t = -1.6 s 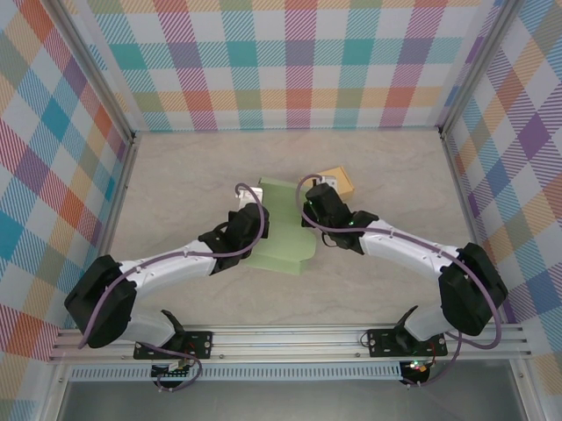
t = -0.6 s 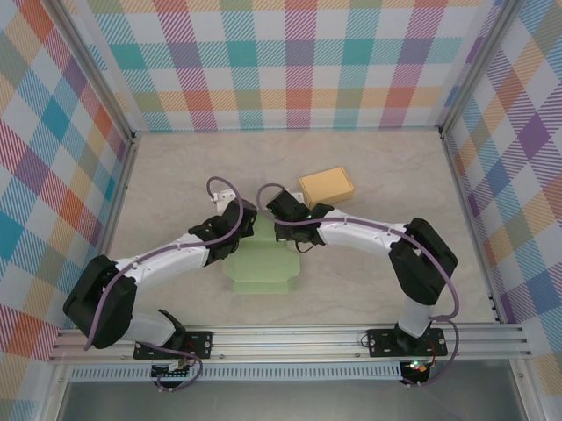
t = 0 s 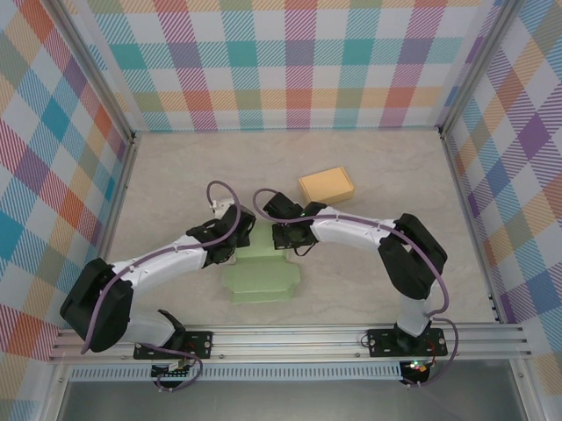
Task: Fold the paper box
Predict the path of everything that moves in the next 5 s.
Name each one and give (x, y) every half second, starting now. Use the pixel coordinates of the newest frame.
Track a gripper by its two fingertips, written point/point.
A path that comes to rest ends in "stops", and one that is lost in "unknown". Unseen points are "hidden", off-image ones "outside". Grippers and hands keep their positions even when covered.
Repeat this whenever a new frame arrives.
green paper box: (261, 257) (266, 254) (271, 250) (277, 246) (286, 242) stops
robot's left gripper: (230, 230)/(233, 229) (226, 233)/(237, 232) (215, 223)/(237, 218) (202, 222)/(225, 217) (186, 219)/(211, 213) (174, 221)/(209, 212) (179, 216)/(214, 209) (206, 207)/(236, 204) (231, 214)/(246, 214) (236, 234)/(250, 233) (251, 258)/(265, 257)
robot's right gripper: (284, 240)/(286, 240) (284, 242)/(285, 241) (290, 239)/(291, 239) (297, 241)/(299, 240) (306, 237)/(307, 236) (306, 239)/(317, 232) (289, 221)/(314, 208) (306, 224)/(342, 222) (329, 269)/(344, 273) (307, 268)/(314, 272) (305, 238)/(310, 242)

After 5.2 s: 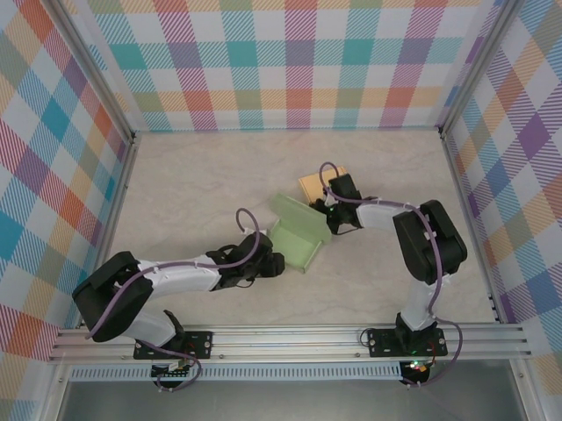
green paper box: (298, 234) (298, 233) (298, 232) (298, 232) (298, 232) (298, 232) (298, 225) (299, 218) (297, 213) (293, 212) (290, 217)
robot's left gripper: (265, 262)/(280, 262) (244, 220)/(264, 223) (247, 200)/(264, 213) (272, 184)/(278, 202) (273, 193)/(277, 209) (277, 198)/(279, 208) (279, 205)/(279, 205) (279, 196)/(279, 196) (272, 196)/(272, 196) (269, 198)/(270, 198) (266, 204)/(268, 204)
robot's right gripper: (303, 219)/(309, 223) (336, 207)/(349, 214) (339, 224)/(361, 228) (330, 229)/(352, 230) (324, 226)/(340, 225) (322, 227)/(331, 225) (326, 221)/(328, 221) (328, 203)/(331, 202) (317, 196)/(320, 195) (313, 196)/(316, 195) (309, 204)/(313, 203)

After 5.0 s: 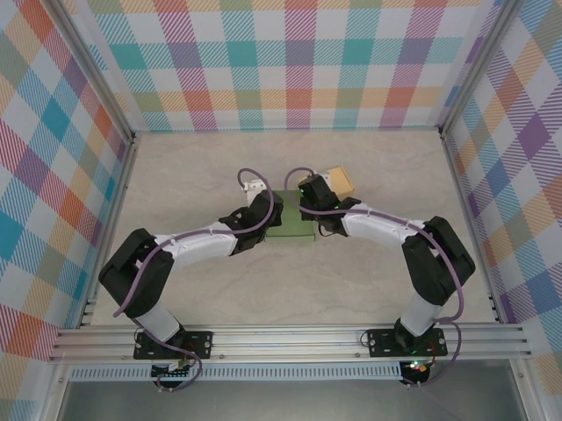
robot's left gripper: (266, 205)/(268, 204) (263, 215)/(266, 214) (252, 218)/(270, 216) (241, 218)/(267, 215) (227, 204)/(260, 199) (226, 193)/(259, 189) (238, 204)/(269, 202) (235, 224)/(266, 222) (235, 229)/(264, 228) (238, 228)/(265, 226) (244, 214)/(263, 211)
robot's right gripper: (309, 204)/(313, 204) (308, 218)/(311, 218) (312, 221)/(315, 221) (303, 219)/(322, 218) (302, 217)/(334, 214) (306, 186)/(334, 188) (302, 204)/(325, 204) (305, 219)/(327, 219) (307, 226)/(325, 227) (305, 225)/(325, 226) (308, 213)/(328, 217)

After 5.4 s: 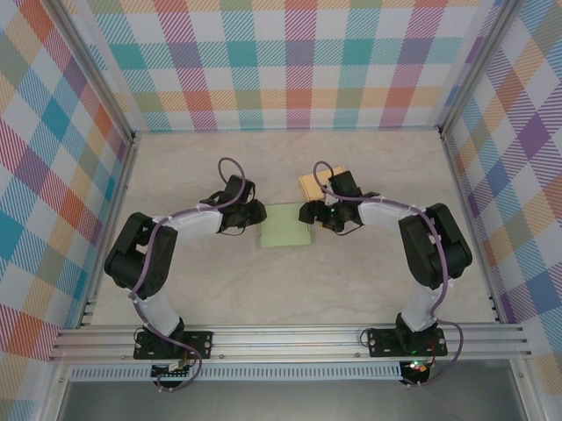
green paper box: (285, 225) (281, 222) (278, 219) (284, 218) (299, 220) (300, 235) (301, 250) (301, 250) (301, 248) stops
robot's left gripper: (255, 215)/(261, 213) (255, 211)/(255, 211) (254, 209)/(254, 209) (245, 206)/(255, 202) (255, 216)/(271, 233) (272, 238)/(281, 273) (275, 242)/(279, 273) (279, 245)/(282, 263) (281, 249)/(283, 263) (280, 243)/(283, 259) (279, 240)/(285, 260)
robot's right gripper: (302, 218)/(320, 224) (296, 219)/(311, 226) (291, 217)/(301, 224) (294, 216)/(299, 222) (313, 219)/(318, 227) (316, 241)/(322, 252) (317, 245)/(322, 257) (316, 244)/(323, 258) (324, 235)/(338, 255) (344, 226)/(359, 232) (331, 232)/(346, 231)

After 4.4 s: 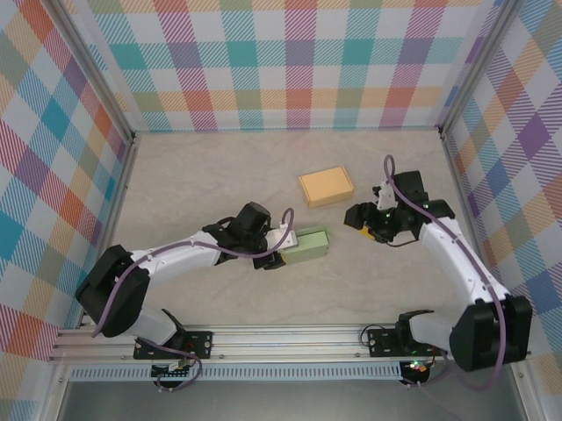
green paper box: (301, 246) (301, 246) (301, 246) (301, 246) (301, 246) (301, 238) (300, 232) stops
robot's left gripper: (280, 244)/(284, 258) (280, 242)/(284, 260) (276, 227)/(285, 252) (257, 221)/(274, 232) (260, 235)/(272, 241) (271, 235)/(277, 238) (275, 234)/(277, 235) (270, 233)/(279, 237) (268, 232)/(283, 238) stops
robot's right gripper: (344, 223)/(359, 231) (333, 233)/(348, 232) (328, 226)/(343, 223) (328, 226)/(342, 223) (326, 229)/(340, 226) (325, 233)/(334, 230) (322, 235)/(328, 233) (318, 220)/(333, 216) (313, 213)/(332, 206) (309, 210)/(324, 203) (309, 206)/(318, 201)

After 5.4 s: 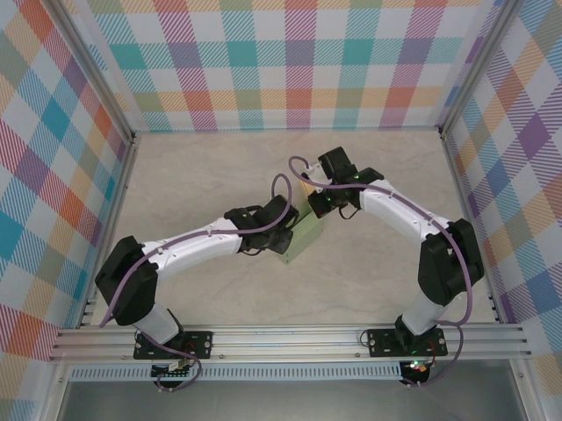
robot's right gripper: (313, 203)/(314, 203) (324, 211)/(324, 211) (329, 224)/(330, 224) (330, 225)/(331, 225) (330, 226)/(331, 226) (331, 226)/(331, 226) (326, 223)/(330, 222) (326, 223)/(329, 222) (327, 222)/(329, 221) (325, 220)/(327, 220) (325, 217)/(327, 217)

